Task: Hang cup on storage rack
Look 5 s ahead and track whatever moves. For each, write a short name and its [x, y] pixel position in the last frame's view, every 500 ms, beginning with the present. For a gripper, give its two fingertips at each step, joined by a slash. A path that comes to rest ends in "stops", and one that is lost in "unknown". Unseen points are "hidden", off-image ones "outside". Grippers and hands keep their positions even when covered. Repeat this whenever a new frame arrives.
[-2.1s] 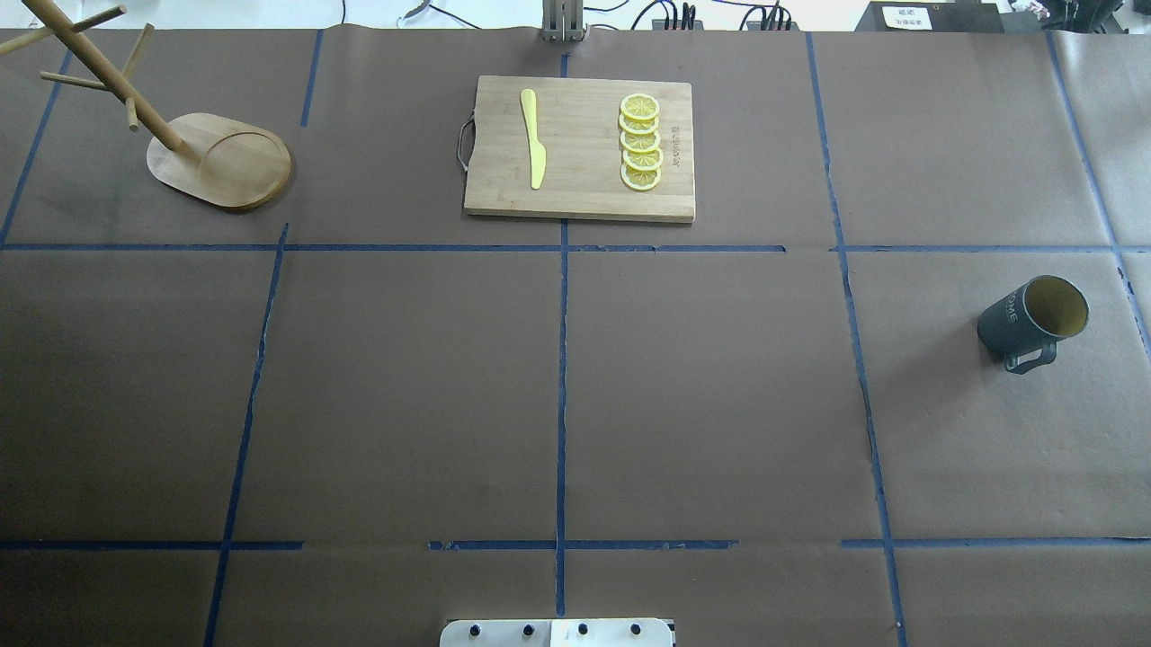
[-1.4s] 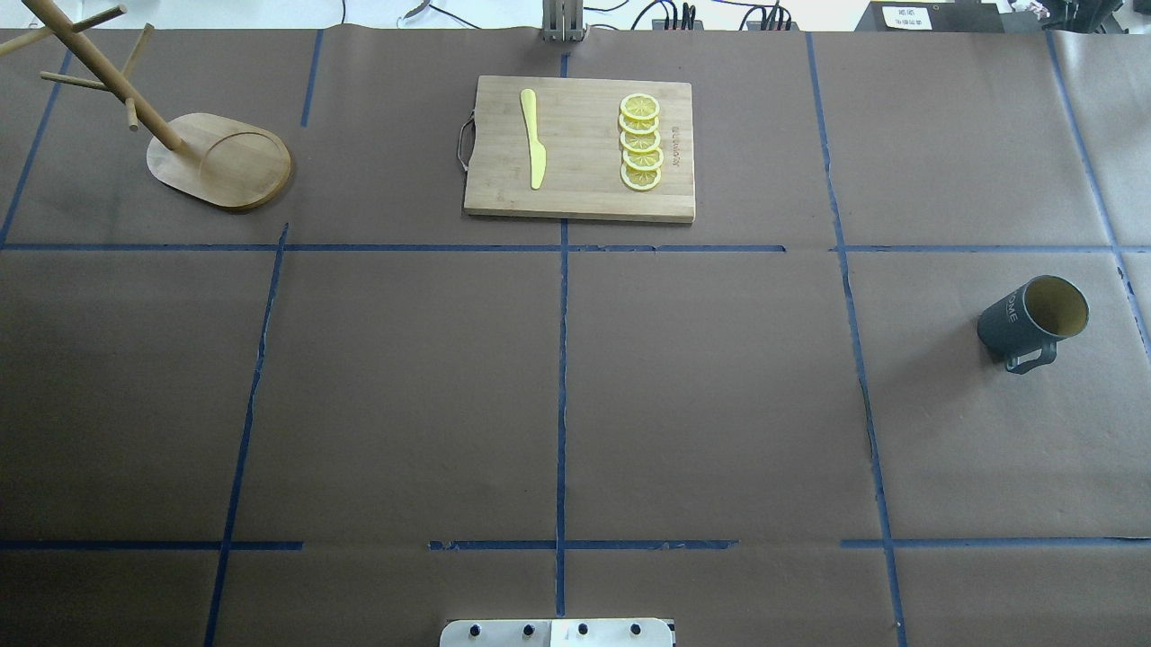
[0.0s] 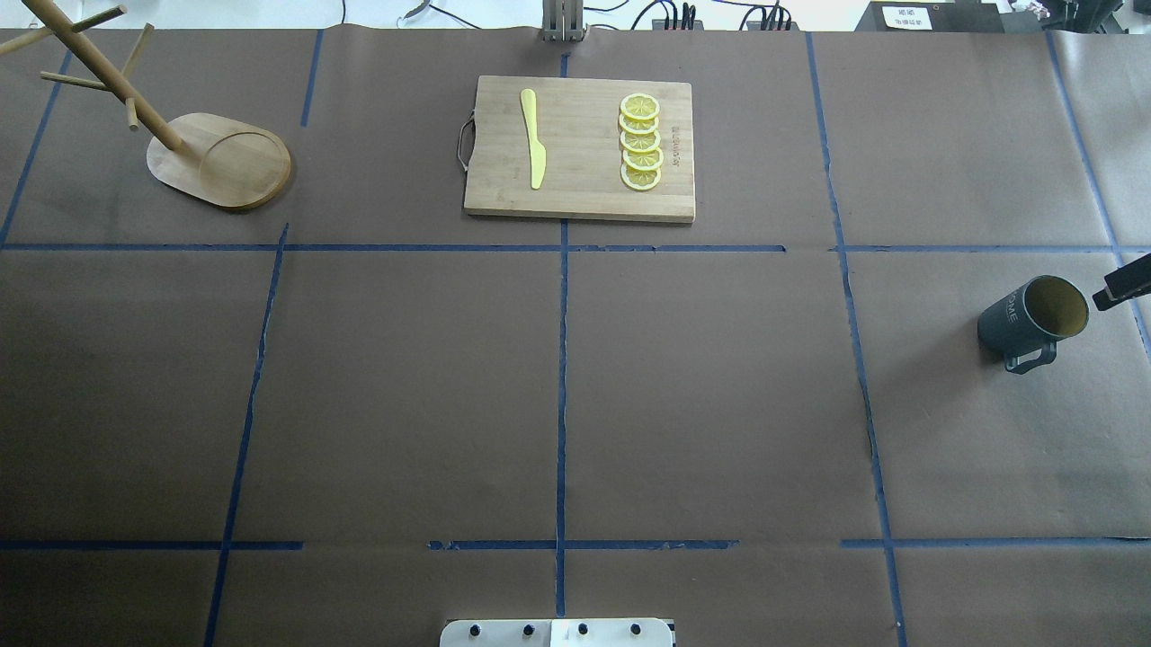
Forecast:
dark blue mug: [1032, 322] [1032, 322] [1032, 322] [1006, 310] [878, 309] [690, 317] [591, 320] [567, 321] stops
robot's left gripper: outside outside outside outside outside outside outside outside outside [150, 256]/[193, 289] [338, 256]/[384, 299]
robot's right gripper: [1105, 304]/outside [1070, 294]/[1132, 288] [1059, 308]/[1113, 301] [1054, 306]/[1062, 305] [938, 291]/[941, 291] [730, 320]/[733, 321] [624, 328]/[627, 330] [600, 327]/[603, 328] [588, 287]/[630, 305] [715, 228]/[782, 257] [824, 199]/[892, 224]

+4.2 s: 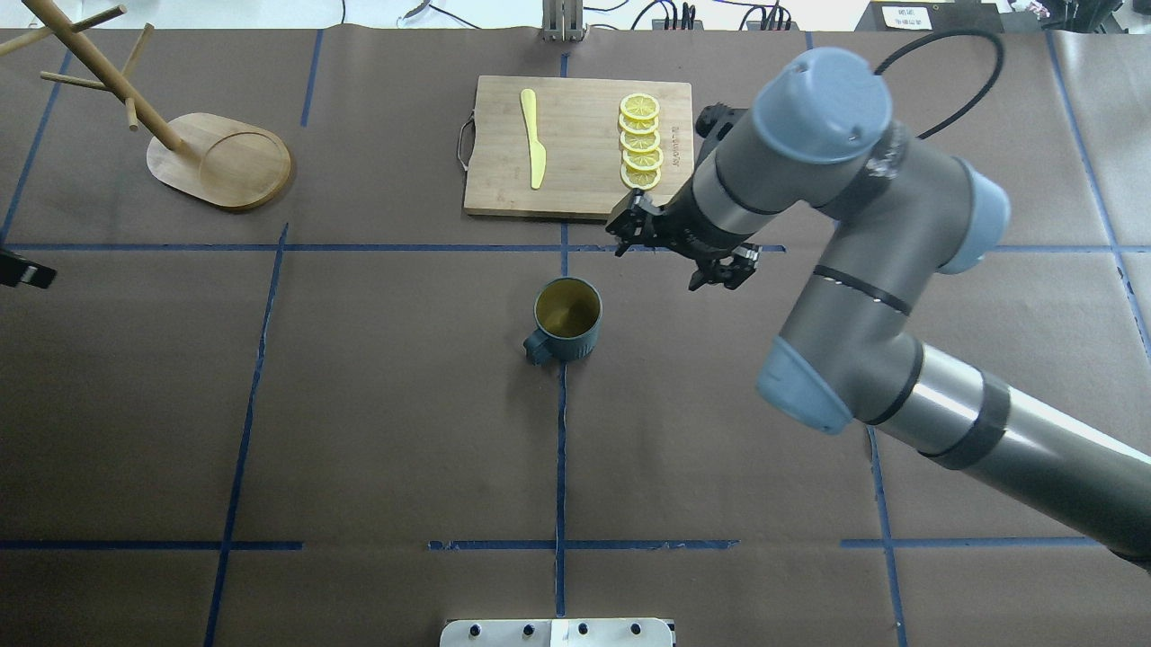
dark blue mug: [565, 320] [565, 320] [565, 320] [565, 320] [565, 320] [565, 320] [565, 320] [564, 319] [563, 317] [563, 296] [514, 229]
robot's left gripper: [4, 248]/[55, 281] [257, 254]/[299, 290] [391, 259]/[438, 304] [453, 285]/[497, 330] [486, 312]/[529, 357] [499, 328]/[541, 370] [511, 330]/[549, 367] [519, 336]/[545, 362] [527, 340]/[543, 356] [533, 323]/[543, 333] [492, 260]/[504, 267]
robot's right gripper: [630, 252]/[694, 281] [783, 210]/[851, 236] [833, 197]/[901, 222] [834, 197]/[902, 222] [834, 197]/[902, 222] [836, 198]/[904, 222] stops

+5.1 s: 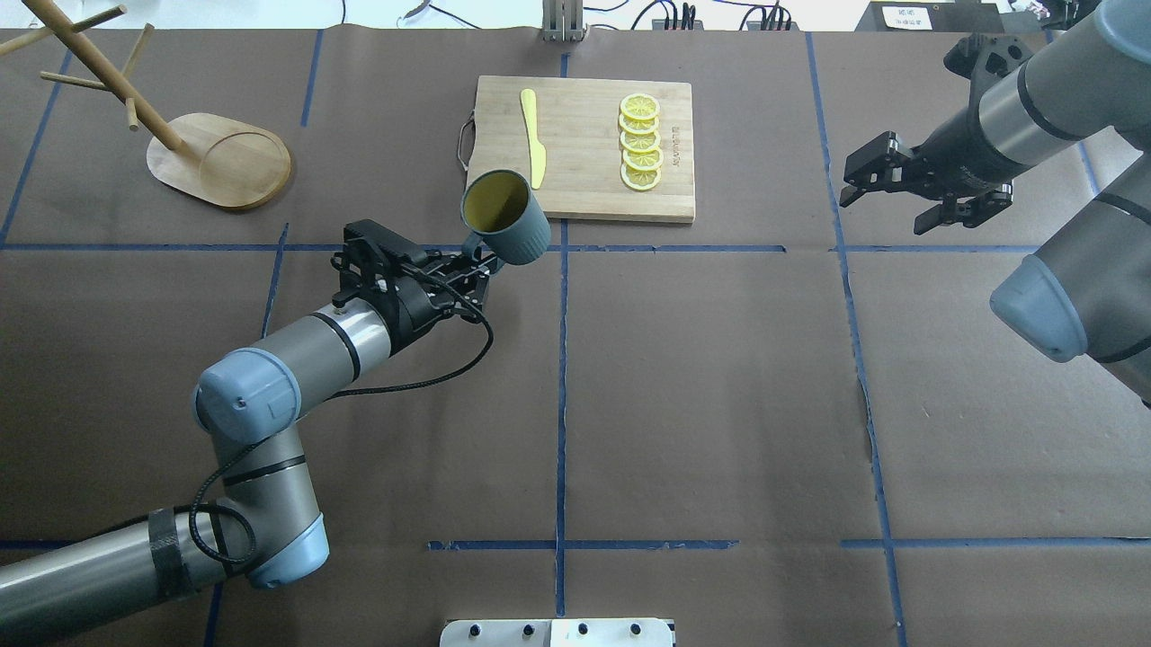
dark blue mug: [505, 217] [427, 182] [331, 139] [251, 84] [188, 37] [171, 16] [156, 18] [142, 26] [128, 35] stops
robot's left gripper: [482, 254]/[495, 260] [417, 223]/[428, 223] [318, 186]/[326, 181] [250, 125]/[251, 111] [197, 75]/[189, 57] [176, 39]/[164, 21] [162, 44]/[149, 27] [145, 43]/[130, 27] [130, 57]/[115, 41] [124, 70]/[107, 51] [130, 100]/[76, 40]
robot's right gripper: [844, 201]/[912, 226] [842, 198]/[911, 222] [852, 189]/[920, 215] [857, 183]/[925, 210] stops

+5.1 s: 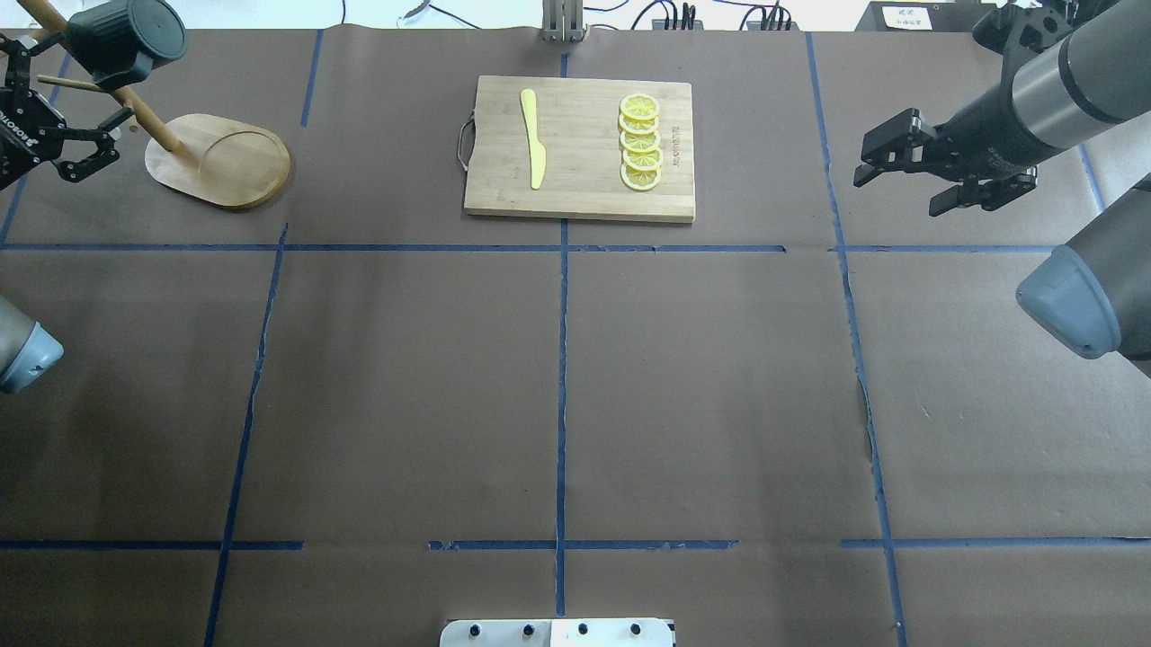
robot's left gripper: [128, 107]/[69, 42] [95, 150]/[60, 92] [35, 157]/[46, 130] outside/[19, 166] outside outside outside outside outside outside outside
robot's right gripper: [858, 181]/[927, 207] [859, 181]/[929, 208] [869, 175]/[938, 202] [890, 178]/[960, 204] [958, 205]/[1030, 219] [1020, 226]/[1094, 233] [1087, 235]/outside outside outside outside outside

